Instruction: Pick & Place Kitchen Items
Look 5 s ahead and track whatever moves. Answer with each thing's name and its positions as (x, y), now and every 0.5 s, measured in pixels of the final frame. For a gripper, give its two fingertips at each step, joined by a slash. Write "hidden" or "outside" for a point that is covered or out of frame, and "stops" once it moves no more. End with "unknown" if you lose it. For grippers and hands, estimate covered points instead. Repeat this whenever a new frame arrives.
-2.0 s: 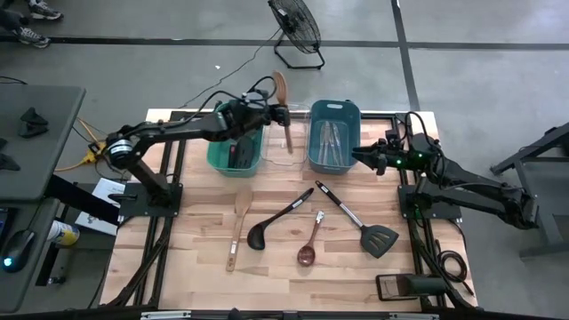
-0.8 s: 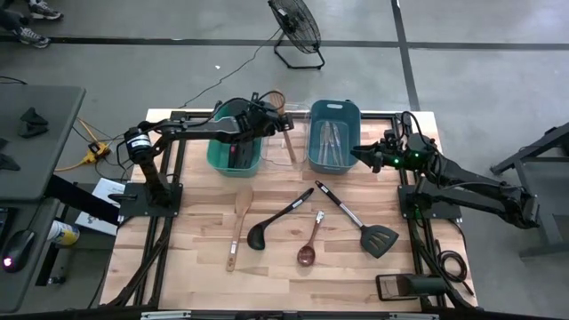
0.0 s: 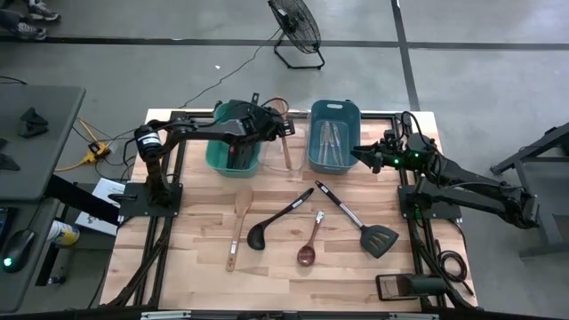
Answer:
robot's left gripper: (281, 129)/(285, 128) (281, 129)/(287, 128) (276, 124)/(283, 123) (267, 142)/(275, 142) (259, 165)/(267, 166) (249, 184)/(258, 185) (241, 197)/(250, 198) (237, 207)/(246, 207) (236, 210)/(247, 212) (229, 218)/(243, 222) (233, 218)/(246, 222)

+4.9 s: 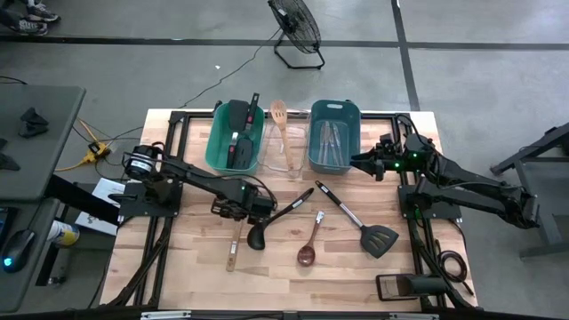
wooden spatula: (238, 227) (238, 227) (238, 227) (238, 227) (238, 226) (239, 225) (241, 223) (259, 208) (285, 162) (286, 123) (285, 121)
robot's left gripper: (234, 217)/(247, 221) (233, 221)/(243, 224) (233, 223)/(239, 224) (234, 223)/(237, 224) (236, 221)/(239, 222) (240, 221)/(244, 223) (241, 219)/(244, 220) (259, 207)/(262, 208) (284, 161)/(288, 162) (287, 119)/(290, 119) (283, 118)/(286, 118)

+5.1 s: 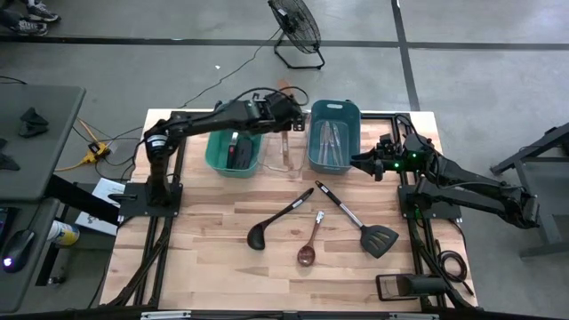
wooden spatula: (284, 122) (284, 126) (282, 129) (280, 130) stops
robot's left gripper: (283, 119)/(286, 120) (281, 126)/(284, 126) (281, 131)/(284, 131) (278, 131)/(282, 131) (278, 132)/(281, 132) (279, 135)/(282, 135) (276, 137)/(286, 137) (287, 129)/(296, 131) (295, 123)/(305, 128) (282, 145)/(291, 152) (291, 152)/(300, 160)

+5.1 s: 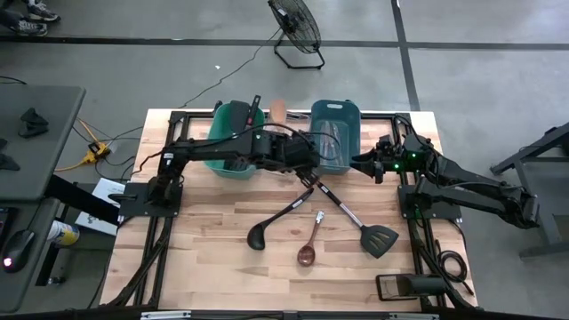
robot's left gripper: (300, 155)/(308, 163) (325, 171)/(331, 179) (316, 169)/(323, 177) (291, 183)/(299, 189) (278, 190)/(284, 199) (276, 202)/(285, 216) (268, 211)/(277, 225) (264, 217)/(270, 226) (265, 220)/(266, 222) (267, 223)/(267, 224) (267, 226)/(267, 226)
robot's right gripper: (350, 164)/(351, 159) (350, 165)/(351, 160) (350, 167)/(351, 161) (350, 168)/(351, 163) (350, 168)/(351, 163) (351, 170)/(352, 165) (350, 171)/(352, 166) (350, 171)/(351, 166) (350, 171)/(351, 166) (350, 173)/(351, 168) (351, 176)/(350, 170)

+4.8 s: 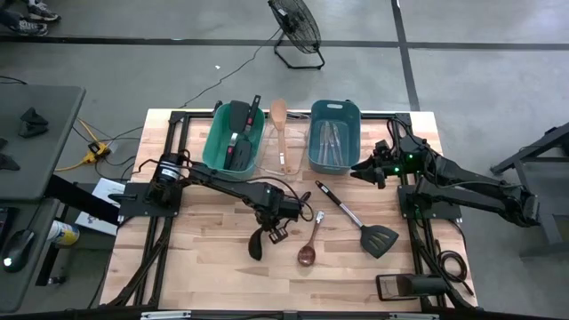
black ladle: (276, 223) (280, 224) (287, 222) (288, 219) (289, 220) (289, 222) (289, 223) (292, 223) (295, 223) (296, 222) (299, 220)
robot's left gripper: (267, 225)/(268, 225) (272, 226)/(272, 226) (278, 225)/(278, 225) (279, 221)/(279, 221) (281, 222)/(281, 222) (280, 224)/(280, 224) (281, 224)/(281, 224) (283, 224)/(283, 224) (290, 225)/(290, 225) stops
robot's right gripper: (350, 174)/(351, 168) (354, 182)/(351, 175) (353, 197)/(347, 186) (340, 207)/(334, 193) (324, 205)/(318, 190) (322, 209)/(317, 198) (321, 206)/(318, 201) (322, 207)/(319, 202) (322, 208)/(318, 200) (324, 208)/(322, 204) (327, 208)/(325, 204)

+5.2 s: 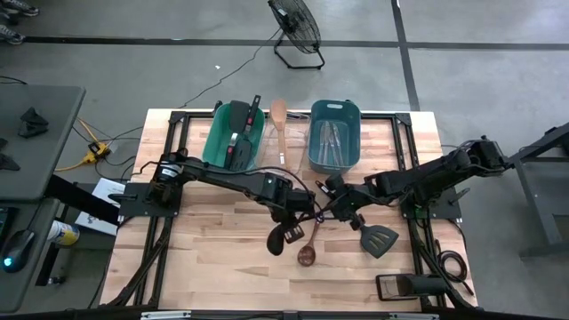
black ladle: (300, 220) (305, 215) (311, 181) (315, 148) (315, 126) (314, 104) (308, 95) (298, 101) (297, 103) (299, 106) (299, 109)
robot's left gripper: (288, 223)/(290, 228) (286, 204)/(288, 209) (276, 172)/(280, 178) (267, 158)/(278, 171) (295, 166)/(304, 177) (300, 127)/(307, 136) (304, 108)/(309, 118) (304, 107)/(309, 116) (305, 108)/(307, 112) stops
robot's right gripper: (329, 208)/(327, 205) (333, 205)/(331, 201) (342, 184)/(341, 180) (350, 157)/(351, 153) (355, 144)/(356, 140) (339, 128)/(341, 124) (318, 130)/(319, 127) (306, 138)/(308, 134) (307, 137)/(308, 134) (306, 141)/(307, 137) (305, 148)/(308, 139)

